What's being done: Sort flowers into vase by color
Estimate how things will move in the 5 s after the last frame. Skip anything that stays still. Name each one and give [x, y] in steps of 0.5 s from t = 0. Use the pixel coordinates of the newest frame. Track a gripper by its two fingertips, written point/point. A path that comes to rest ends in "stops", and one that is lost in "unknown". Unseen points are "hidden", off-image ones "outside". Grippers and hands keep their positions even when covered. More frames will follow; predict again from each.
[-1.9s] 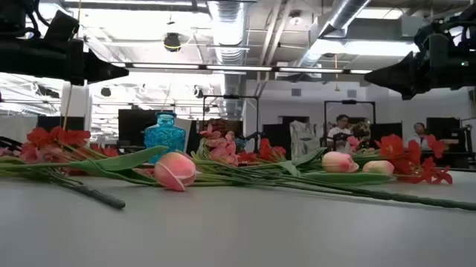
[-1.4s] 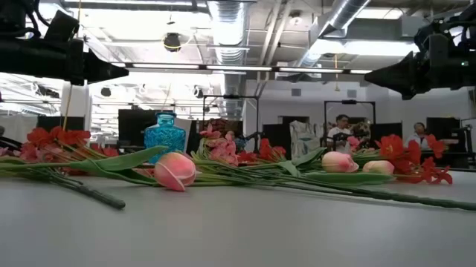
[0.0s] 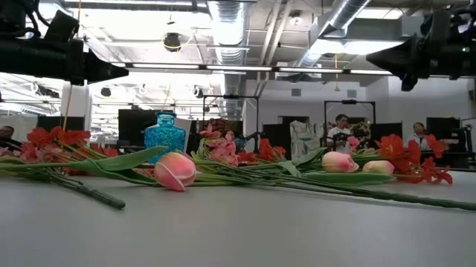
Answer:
red flower bunch: [383, 159] [383, 159] [383, 159] [383, 159] [383, 159] [383, 159] [383, 159] [386, 157] [374, 144] [338, 113] [299, 83]
robot's left gripper: [129, 75]/[129, 75] [129, 75]/[129, 75] [129, 75]/[129, 75] [128, 75]/[128, 75] [128, 75]/[128, 75] [128, 75]/[128, 75] [128, 75]/[128, 75] [128, 75]/[128, 75] [128, 75]/[128, 75] [129, 74]/[129, 74] [128, 45]/[128, 44]
robot's right gripper: [367, 55]/[366, 56] [373, 31]/[368, 47] [365, 14]/[360, 35] [311, 41]/[315, 56] [313, 95]/[317, 101] [328, 138]/[330, 140] [345, 171]/[345, 168] [352, 174]/[350, 173] [360, 154]/[359, 154] [344, 109]/[343, 109] [292, 95]/[290, 93]

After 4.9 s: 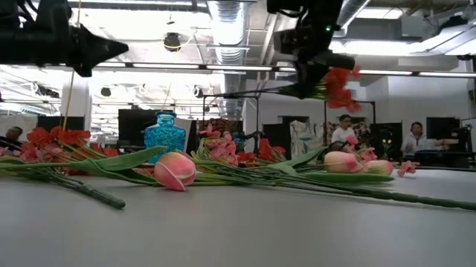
red flower bunch: [309, 89] [261, 57] [240, 39] [238, 37] [237, 36] [237, 37] [237, 38] [236, 34] [228, 37] [220, 44] [203, 43]
robot's left gripper: [129, 48]/[129, 48] [131, 47]/[130, 39] [149, 40]/[148, 26] [191, 21]/[191, 7] [220, 31]/[223, 19] [229, 39]/[231, 27] [230, 34]/[231, 26] [230, 33]/[230, 33] [228, 43]/[228, 43] [215, 59]/[215, 58] [196, 55]/[196, 55]
robot's right gripper: [301, 98]/[299, 97] [253, 65]/[251, 63] [234, 42]/[232, 39] [233, 39]/[231, 36] [232, 38]/[230, 35] [232, 39]/[231, 36] [231, 38]/[229, 35] [232, 38]/[229, 34] [234, 44]/[226, 28] [235, 48]/[234, 39] [250, 69]/[253, 64]

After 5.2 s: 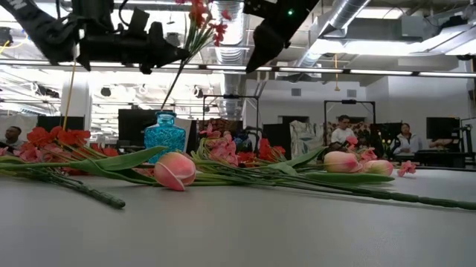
red flower bunch: [195, 42] [201, 48] [201, 58] [203, 74] [204, 76] [198, 75] [192, 75] stops
red flower bunch: [277, 157] [277, 157] [277, 157] [277, 157] [277, 157] [277, 157] [277, 157] [277, 158] [277, 159] [277, 159] [275, 138]
robot's left gripper: [189, 55]/[189, 55] [193, 67]/[193, 67] [193, 76]/[193, 76] [190, 79]/[193, 77] [173, 67]/[176, 64] [160, 65]/[162, 61] stops
robot's right gripper: [248, 71]/[252, 67] [246, 72]/[252, 71] [246, 72]/[252, 71] [247, 74]/[254, 72] [262, 89]/[272, 90] [233, 99]/[243, 100] [220, 88]/[228, 89] [264, 138]/[273, 137] [275, 159]/[285, 157] [286, 172]/[297, 170] [291, 172]/[292, 171]

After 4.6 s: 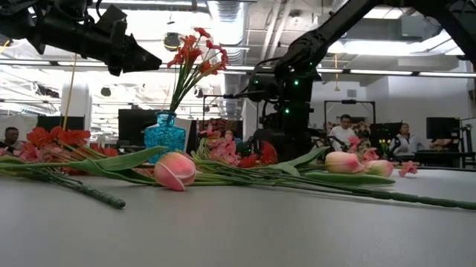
red flower bunch: [277, 159] [275, 132] [274, 105] [269, 73] [253, 28] [238, 12] [216, 5] [201, 6] [198, 5] [193, 7] [155, 16]
pale pink tulip with leaf: [342, 177] [346, 177] [350, 177] [354, 176] stops
robot's left gripper: [159, 68]/[162, 64] [159, 67]/[162, 63] [160, 66]/[162, 62] [160, 64]/[162, 60] [165, 41]/[165, 35] outside outside [201, 1]/outside outside [196, 4]/[196, 4] [159, 21]/[159, 20]
robot's right gripper: [286, 173]/[296, 171] [291, 171]/[292, 171] [282, 131]/[283, 131] [268, 72]/[269, 73] [255, 30]/[256, 31] outside outside outside outside outside [234, 1]/[241, 8]

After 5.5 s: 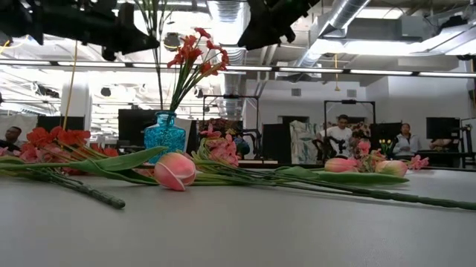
red flower bunch: [155, 36] [165, 58] [162, 73] stops
pink flower bunch: [376, 161] [376, 161] [376, 161] [376, 161] [376, 161] [376, 161] [376, 161] [376, 161] [366, 162] [360, 135] [360, 74]
pale pink tulip with leaf: [355, 176] [355, 176] [355, 176] [355, 176] [355, 176] [355, 176] [355, 176] [355, 176] [418, 178] stops
robot's left gripper: [160, 47]/[160, 46] [169, 75]/[170, 74] [158, 91]/[162, 88] [144, 90]/[149, 87] [140, 90]/[143, 84] [140, 91]/[142, 85] stops
robot's right gripper: [239, 45]/[247, 48] [242, 50]/[249, 53] [249, 57]/[257, 60] [293, 62]/[300, 65] [340, 100]/[351, 100] [366, 141]/[383, 140] [364, 165]/[382, 164] [369, 178]/[385, 175] [375, 173]/[376, 173] [359, 141]/[361, 141] [350, 69]/[352, 70]

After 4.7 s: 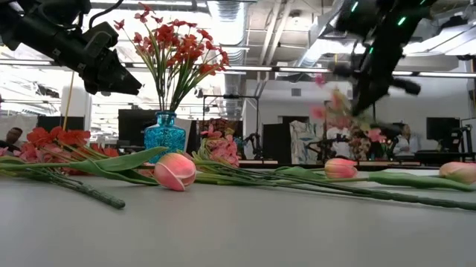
pink flower bunch: [356, 116] [363, 46] [411, 1] hidden hidden hidden hidden hidden hidden hidden hidden
robot's right gripper: [351, 113]/[353, 114] [356, 43]/[357, 44] outside outside outside outside outside outside outside outside outside

